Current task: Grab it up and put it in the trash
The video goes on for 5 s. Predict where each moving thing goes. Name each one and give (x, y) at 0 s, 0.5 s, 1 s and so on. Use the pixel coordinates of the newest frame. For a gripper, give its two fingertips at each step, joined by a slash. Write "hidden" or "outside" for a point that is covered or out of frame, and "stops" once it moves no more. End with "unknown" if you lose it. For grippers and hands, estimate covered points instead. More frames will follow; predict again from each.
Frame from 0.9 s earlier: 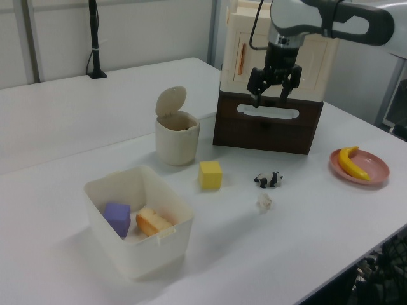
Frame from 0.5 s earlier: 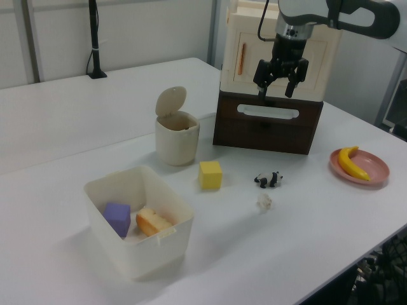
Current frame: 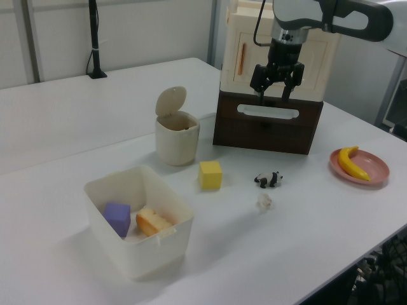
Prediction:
crumpled white paper ball: (265, 201) (265, 201) (265, 201) (265, 201) (265, 201) (265, 201) (259, 200) (254, 196) (227, 147) (213, 116) (194, 121)
gripper: (284, 100)/(259, 104) (283, 109)/(259, 114) (278, 135)/(253, 139) (277, 177)/(251, 178) (275, 192)/(248, 191) (275, 198)/(248, 198) (264, 200)/(251, 200) (255, 194)/(251, 194) (227, 146)/(223, 146) (213, 103)/(209, 103) (187, 108)/(184, 109)

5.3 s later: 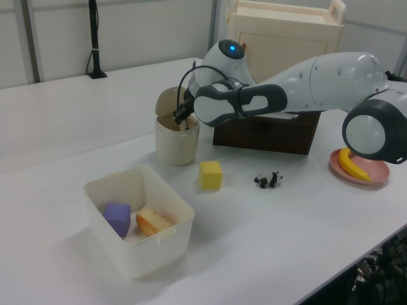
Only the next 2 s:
gripper: (181, 121)/(178, 123) (190, 104)/(174, 115) (228, 95)/(208, 105) (264, 102)/(239, 111) (272, 104)/(247, 109)

